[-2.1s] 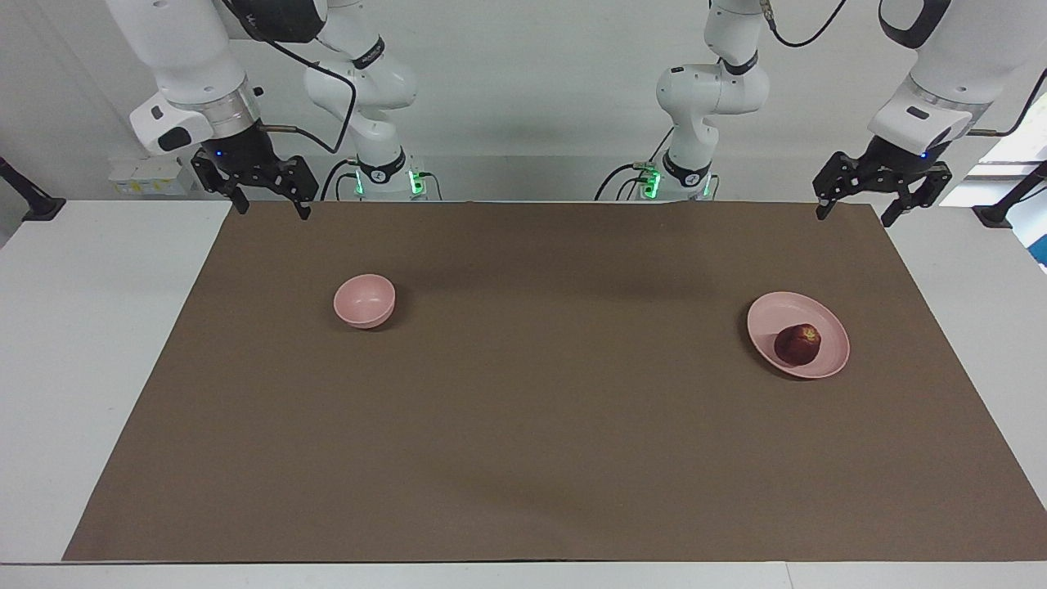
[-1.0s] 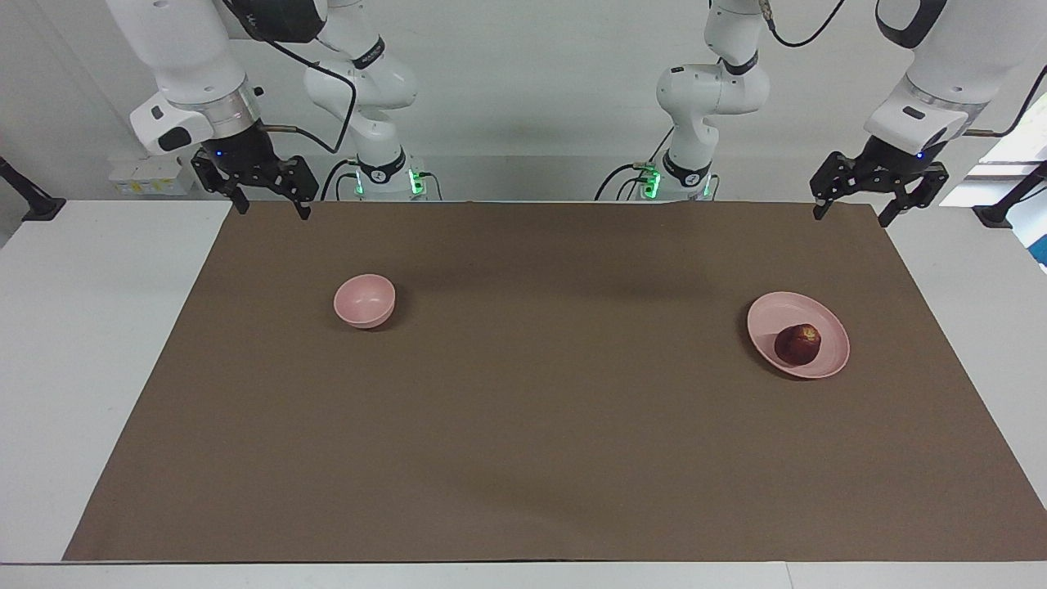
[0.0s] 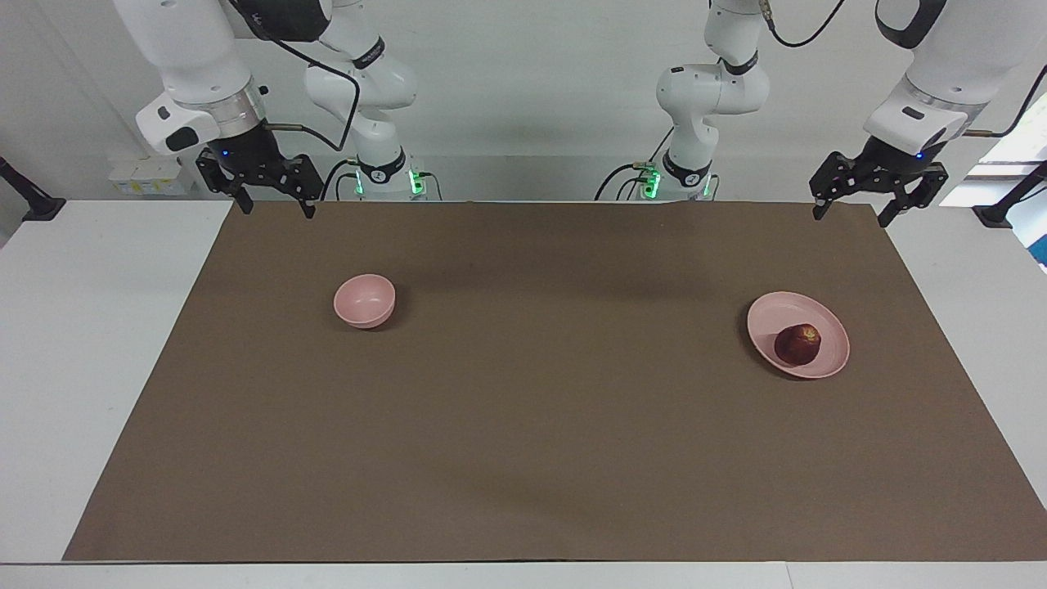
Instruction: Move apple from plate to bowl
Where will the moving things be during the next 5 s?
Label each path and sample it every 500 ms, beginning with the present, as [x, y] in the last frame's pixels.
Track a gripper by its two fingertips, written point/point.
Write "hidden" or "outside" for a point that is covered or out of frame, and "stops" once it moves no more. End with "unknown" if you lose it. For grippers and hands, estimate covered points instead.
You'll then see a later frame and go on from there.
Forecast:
dark red apple: [797, 344] [797, 344] [797, 344] [797, 344] [797, 344] [801, 344] [791, 336] [715, 323] [652, 315] [608, 294] [590, 283]
robot's left gripper: [820, 216]/[881, 222] [809, 257]/[867, 262] [796, 311]/[849, 315] [788, 342]/[835, 344] [784, 348]/[827, 348] [785, 347]/[817, 348] [788, 333]/[820, 335] [704, 321]/[730, 327] [640, 312]/[660, 321] [599, 289]/[620, 302] [577, 280]/[599, 292]
robot's right gripper: [251, 210]/[309, 214] [259, 210]/[317, 213] [277, 226]/[334, 228] [336, 242]/[388, 246] [398, 253]/[441, 266] [443, 254]/[479, 274] [486, 249]/[513, 276] [529, 248]/[547, 281] [561, 267]/[571, 303] [566, 274]/[577, 310] [569, 280]/[581, 317]

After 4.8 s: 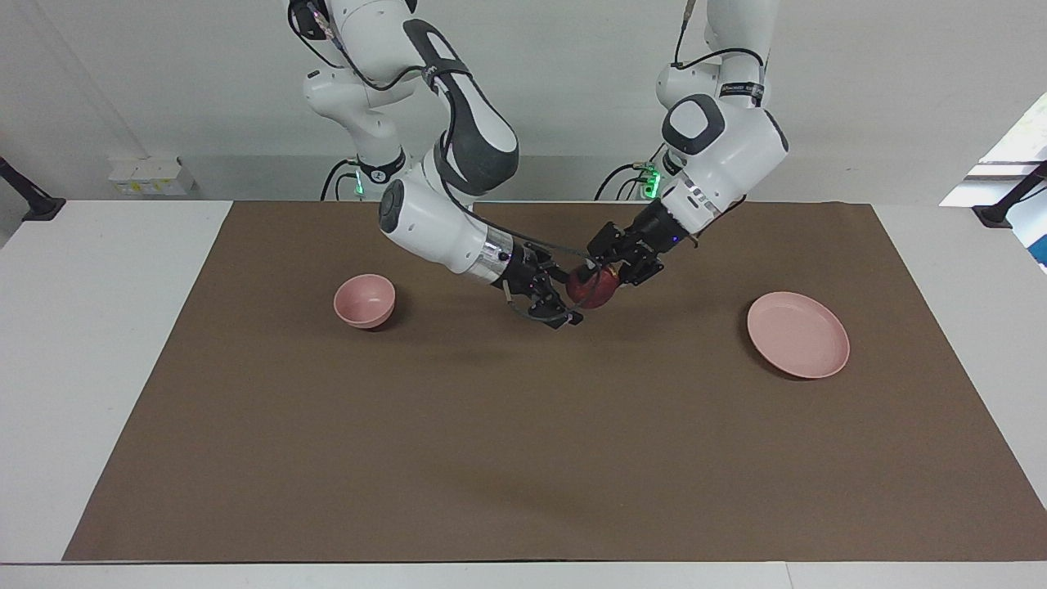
dark red apple: [591, 285] [589, 282] [587, 280] [585, 280] [566, 278] [523, 267] [448, 276] [384, 277] [361, 276] [361, 289] [364, 300]
robot's left gripper: [581, 280]/[602, 293] [573, 278]/[594, 291] [572, 278]/[593, 291] [578, 274]/[609, 292] [641, 278]/[682, 294] [694, 292]/[744, 303] [736, 273]/[793, 281] [771, 250]/[830, 255] [784, 250]/[842, 254] [803, 242]/[862, 245] [807, 227]/[866, 231]
robot's right gripper: [568, 281]/[578, 318] [577, 271]/[592, 306] [581, 274]/[594, 301] [581, 275]/[594, 301] [558, 274]/[573, 296] [510, 267]/[536, 280] [435, 279]/[469, 283] [369, 281]/[406, 280] [338, 282]/[371, 279] [349, 296]/[379, 294] [350, 310]/[388, 307]

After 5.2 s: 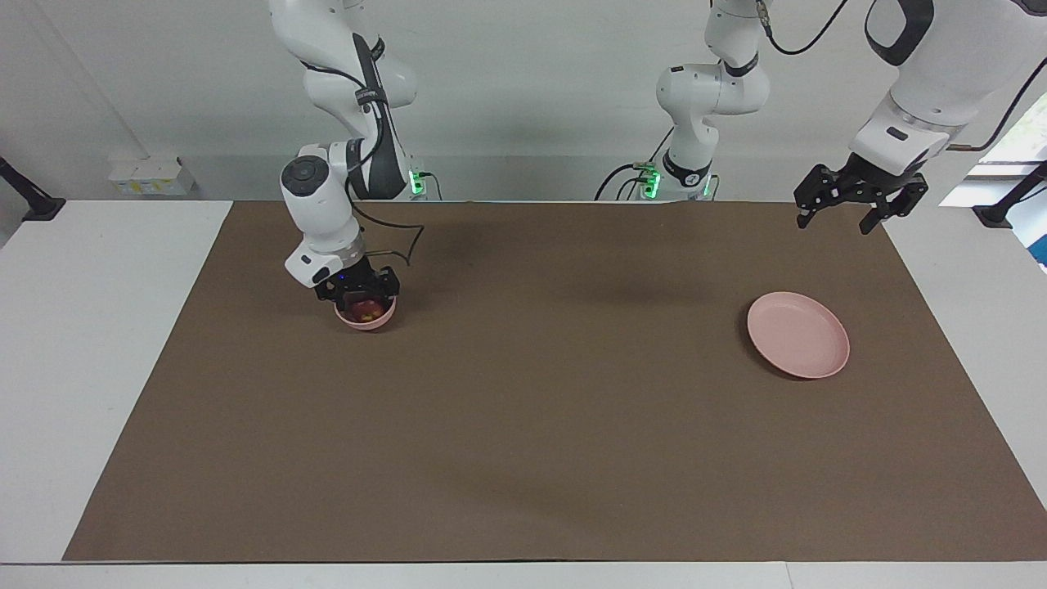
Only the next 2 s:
robot's right gripper: [345, 308]/[388, 305] [306, 289]/[356, 287] [257, 240]/[312, 241] [245, 199]/[303, 202] [243, 202]/[301, 205]

